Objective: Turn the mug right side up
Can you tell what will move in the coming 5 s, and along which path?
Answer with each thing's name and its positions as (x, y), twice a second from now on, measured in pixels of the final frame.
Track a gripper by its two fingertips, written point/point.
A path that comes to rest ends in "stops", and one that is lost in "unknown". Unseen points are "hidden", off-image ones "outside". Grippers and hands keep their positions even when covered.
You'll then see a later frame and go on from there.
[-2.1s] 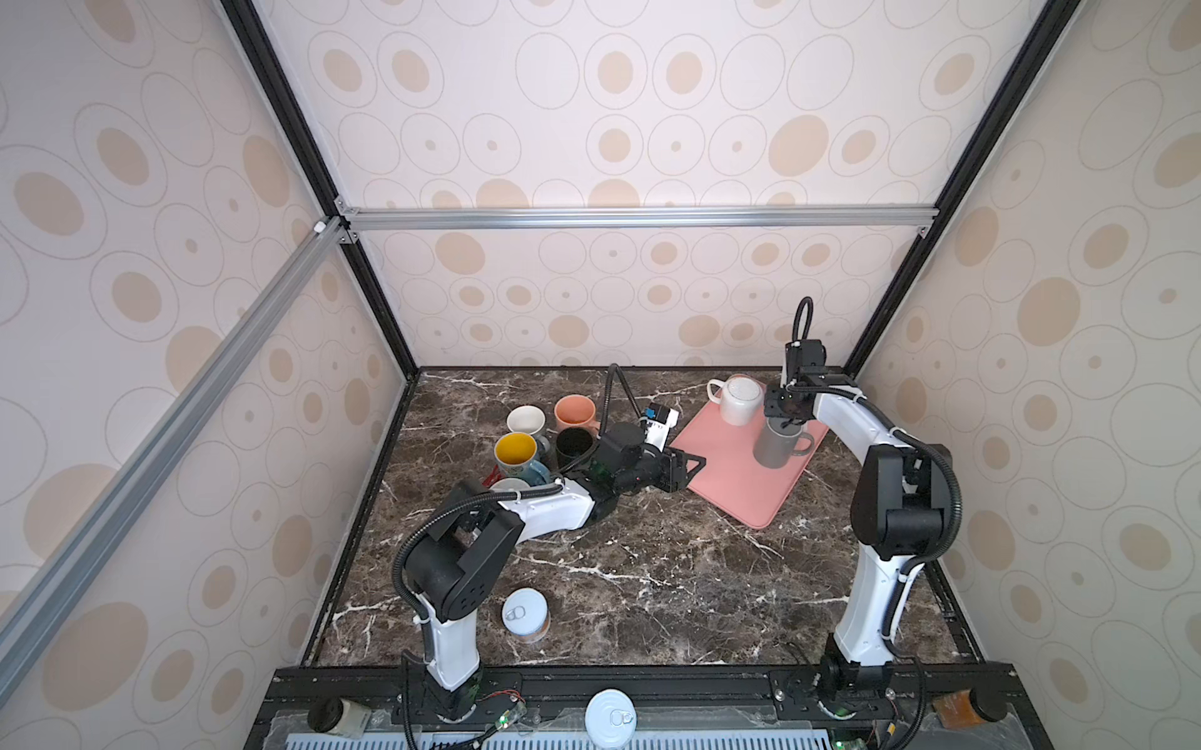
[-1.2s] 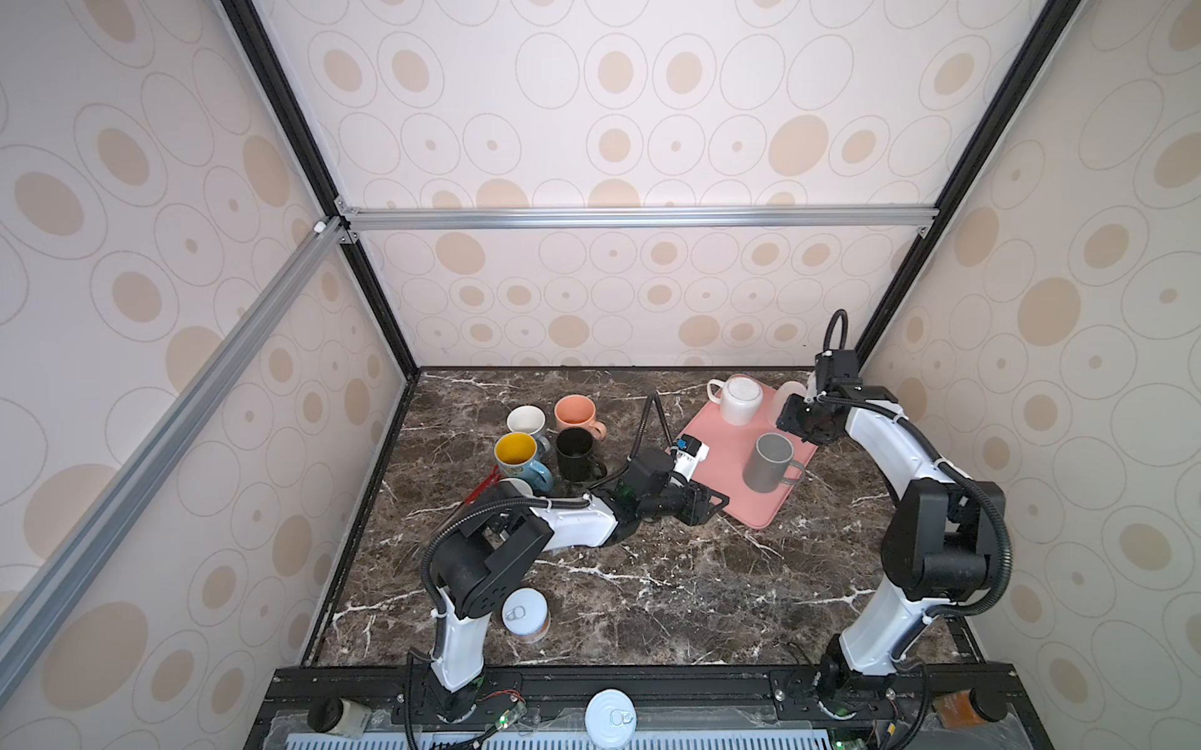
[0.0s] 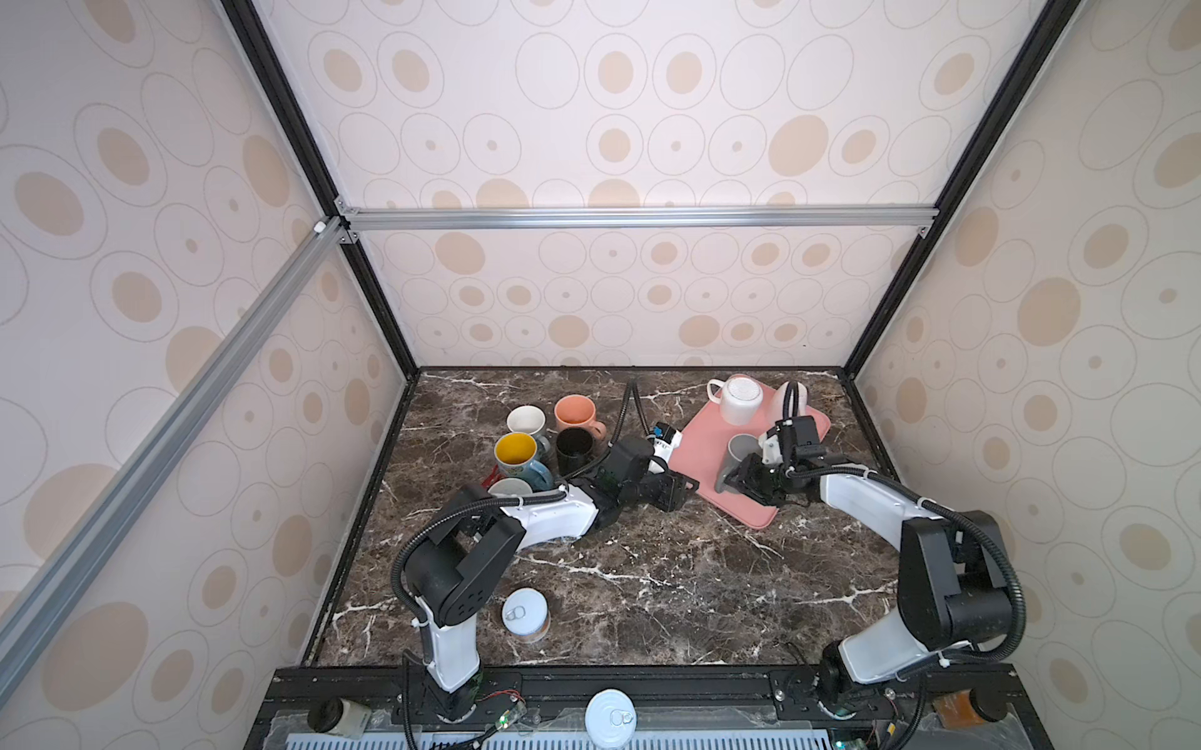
gray mug: (739, 463) (738, 463) (739, 462) (733, 461) (722, 463) (706, 439) (636, 397) stops
robot's left gripper: (678, 477)/(699, 486) (686, 456)/(706, 469) (709, 467)/(728, 481) (725, 468)/(726, 469) (707, 477)/(711, 480) (695, 457)/(700, 461) (630, 422)/(634, 424) stops
robot's right gripper: (726, 477)/(738, 485) (741, 478)/(753, 486) (767, 504)/(780, 513) (765, 505)/(778, 514) (762, 502)/(774, 512) (753, 491)/(765, 500) (720, 481)/(730, 486) (676, 452)/(681, 455) (647, 437)/(650, 439) (631, 430)/(633, 433) (625, 429)/(625, 430)

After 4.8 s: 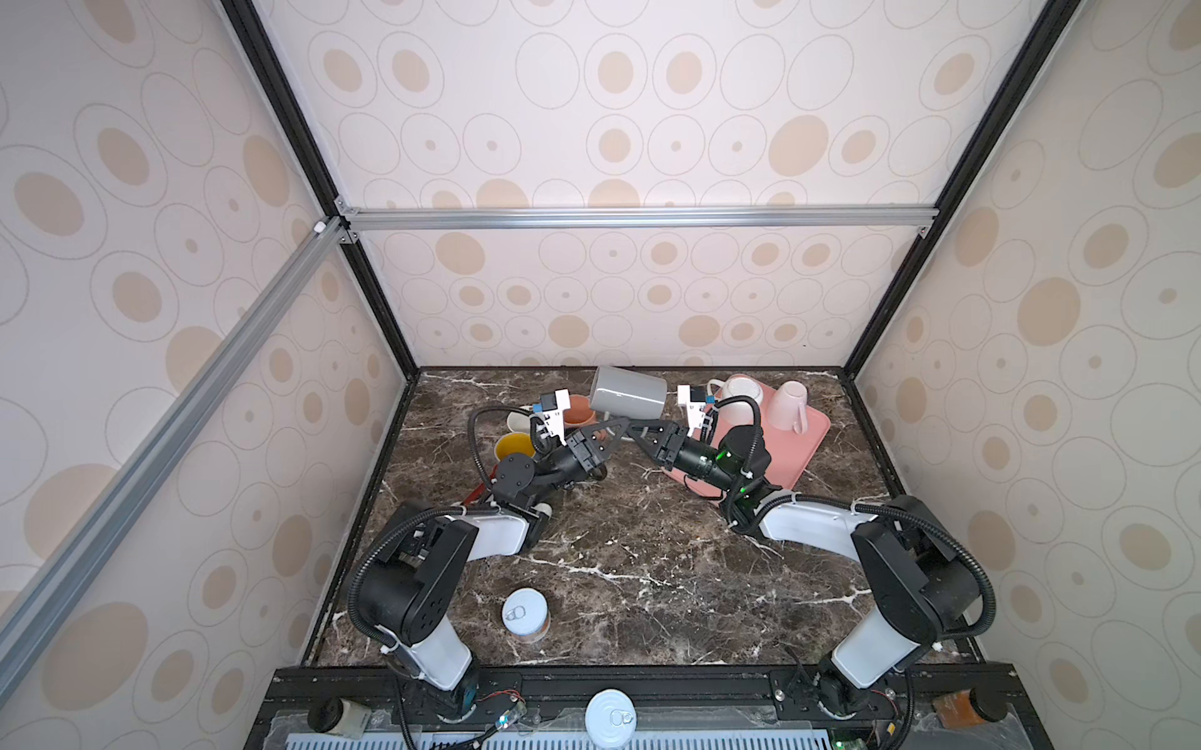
gray mug: (629, 396) (629, 399) (630, 402) (638, 407) (589, 442) (585, 474) (585, 485) stops
robot's left gripper: (628, 422)/(628, 422) (623, 427)/(624, 427) (613, 432)/(619, 434) (558, 415)/(572, 420) (502, 430)/(522, 431) (502, 433)/(525, 434) (504, 433)/(527, 434) (515, 438)/(543, 441) (521, 439)/(549, 442) (521, 437)/(548, 440) (544, 421)/(566, 424)
robot's right gripper: (626, 427)/(626, 430) (623, 430)/(623, 430) (628, 433)/(628, 432) (646, 435)/(649, 434) (606, 461)/(610, 457) (603, 487)/(606, 483) (601, 498)/(605, 494) (595, 492)/(598, 488) (589, 488)/(597, 478) (588, 479)/(598, 467) (625, 450)/(638, 439)

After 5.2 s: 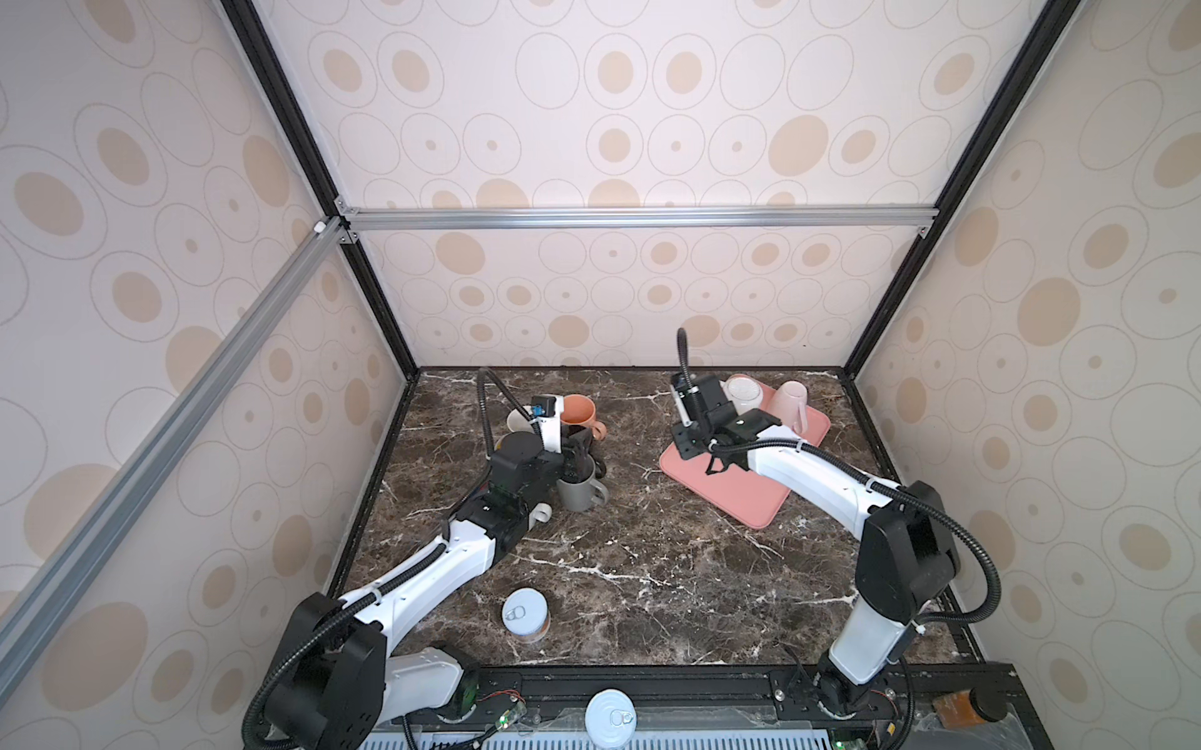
pale pink mug: (788, 407) (788, 407) (788, 407) (788, 407) (788, 407) (790, 410) (748, 454) (724, 467) stops
robot's left gripper: (571, 428)/(592, 432) (623, 435)/(643, 441) (701, 431)/(718, 439) (701, 442)/(719, 451) (696, 440)/(713, 448) (694, 443)/(712, 451) (687, 448)/(704, 455) (670, 449)/(690, 457) (657, 454)/(681, 460) (699, 472)/(722, 483) (699, 475)/(713, 482)
robot's right gripper: (680, 431)/(694, 425) (717, 446)/(731, 446) (775, 413)/(791, 415) (794, 416)/(813, 419) (795, 416)/(812, 419) (794, 423)/(799, 424) (753, 470)/(758, 470) (711, 477)/(726, 481) (697, 469)/(711, 477) (751, 467)/(768, 475) (748, 483)/(765, 492)

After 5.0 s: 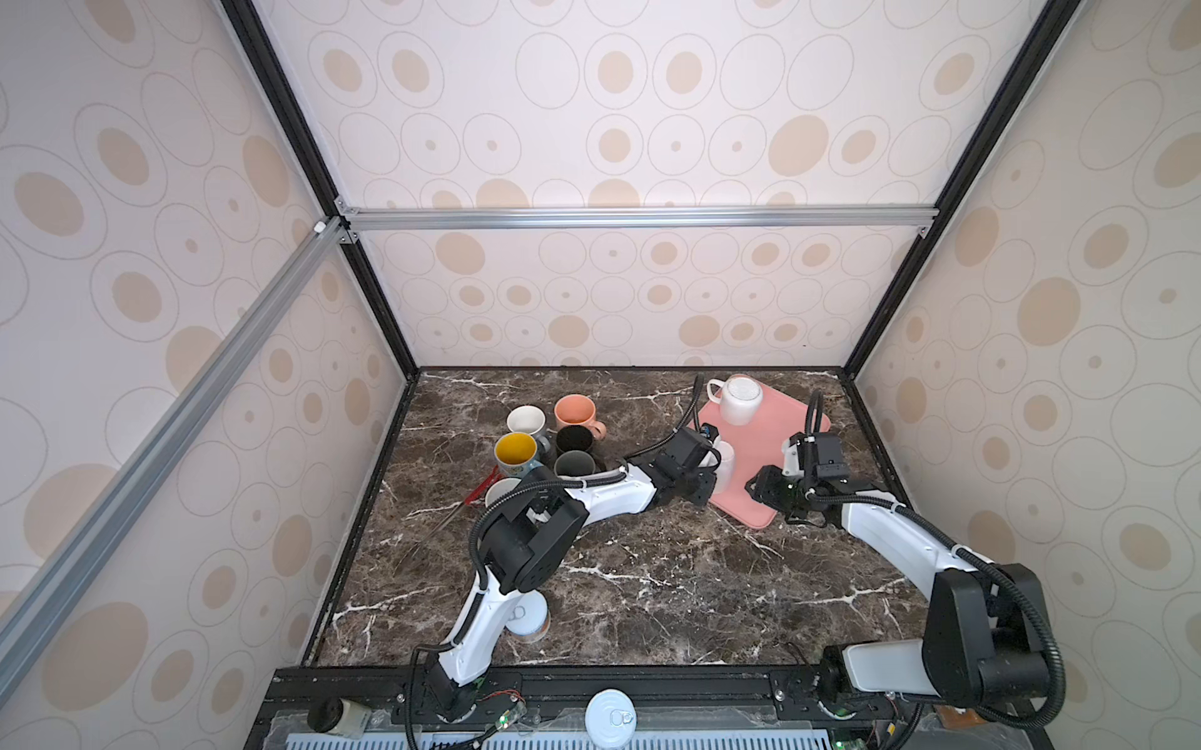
pale pink mug: (717, 467) (702, 450) (687, 434) (655, 394) (621, 369) (597, 369) (634, 394) (706, 432) (730, 445) stops
robot's left gripper: (699, 475)/(713, 482) (704, 475)/(709, 477) (691, 468)/(695, 470) (650, 418)/(655, 420) (622, 397)/(625, 399) (620, 392)/(621, 394) (650, 402)/(651, 402) (728, 452)/(729, 452) (748, 463)/(751, 465) (717, 455)/(729, 458) (702, 446)/(717, 450)
robot's right gripper: (748, 483)/(765, 492) (748, 486)/(764, 494) (753, 476)/(768, 484) (731, 449)/(742, 455) (681, 420)/(685, 417) (652, 411)/(653, 403) (692, 413)/(704, 415) (753, 453)/(769, 461) (764, 463)/(781, 474) (763, 464)/(780, 474) (763, 458)/(770, 463)

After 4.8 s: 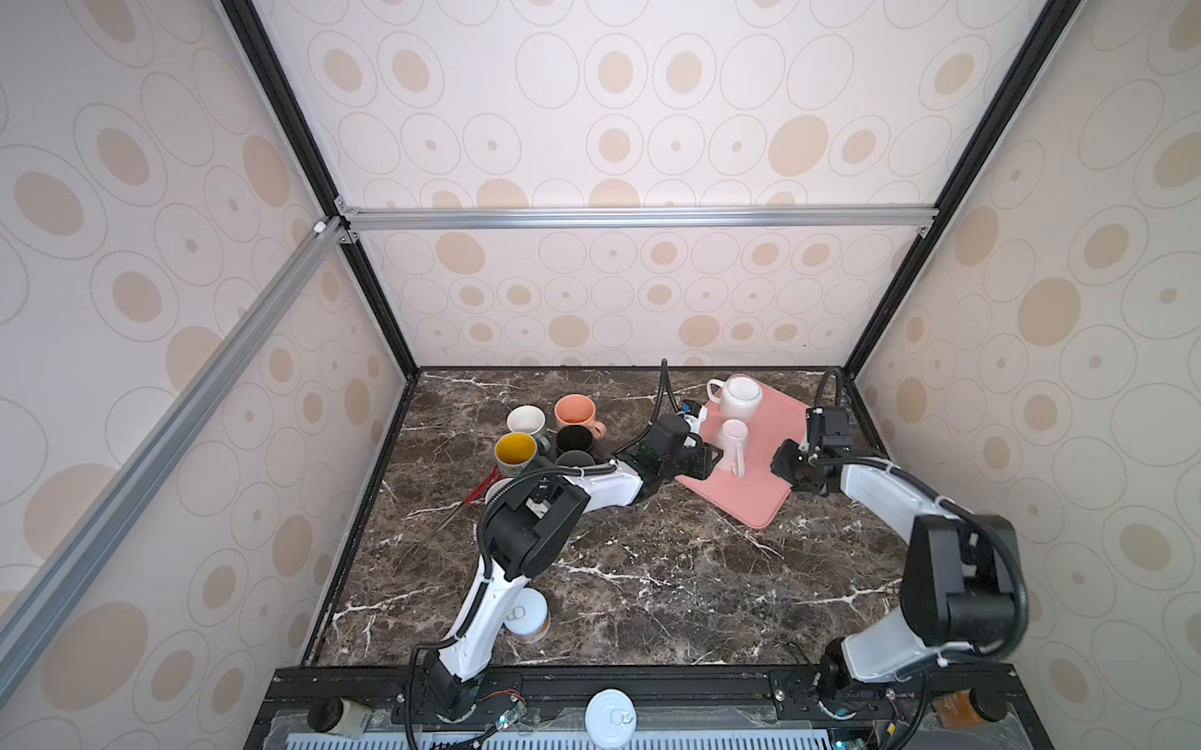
pale pink mug: (732, 446) (715, 441) (702, 437) (702, 437) (702, 435) (702, 437) (702, 437) (702, 435) (701, 434) (699, 422) (690, 390)
robot's left gripper: (709, 449)/(723, 453) (691, 443)/(708, 449) (676, 436)/(698, 442) (691, 442)/(714, 449) (678, 451)/(688, 453) (673, 444)/(688, 448) (685, 431)/(697, 436) (688, 438)/(697, 443) (691, 440)/(695, 443) (685, 442)/(689, 444) (680, 395)/(684, 397)
robot's right gripper: (774, 461)/(786, 469) (729, 456)/(733, 458) (710, 472)/(715, 475) (730, 480)/(736, 484) (729, 481)/(735, 484) (730, 480)/(736, 483) (729, 480)/(735, 484) (730, 482)/(736, 486) (730, 481)/(736, 485) (735, 461)/(741, 465) (722, 435)/(727, 438)

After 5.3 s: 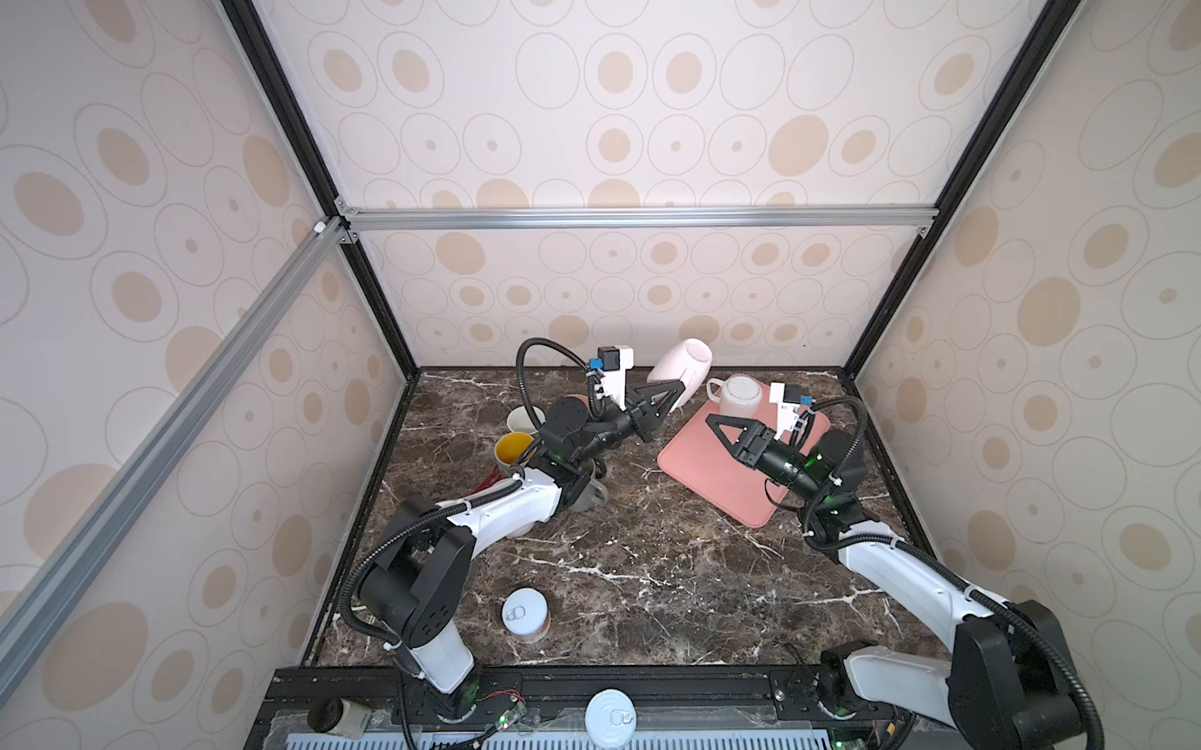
pale pink mug: (679, 373) (690, 398) (703, 426) (705, 433) (701, 434) (706, 437) (707, 434) (708, 435) (708, 441) (711, 438) (717, 430)
robot's left gripper: (682, 385)/(684, 386) (692, 403)/(693, 404) (709, 430)/(710, 430) (708, 439)/(709, 440) (704, 442)/(706, 443) (703, 445)/(704, 445) (697, 407)/(713, 413) (695, 401)/(712, 408) (705, 432)/(710, 434) (705, 438)/(706, 438) (709, 423)/(710, 422)
robot's right gripper: (709, 421)/(713, 423) (712, 424)/(719, 428) (735, 453)/(744, 463) (728, 446)/(738, 455) (725, 437)/(736, 447) (706, 440)/(715, 451) (717, 447)/(727, 459) (724, 447)/(733, 460) (736, 443)/(745, 456) (741, 458)/(750, 473) (734, 450)/(739, 463)

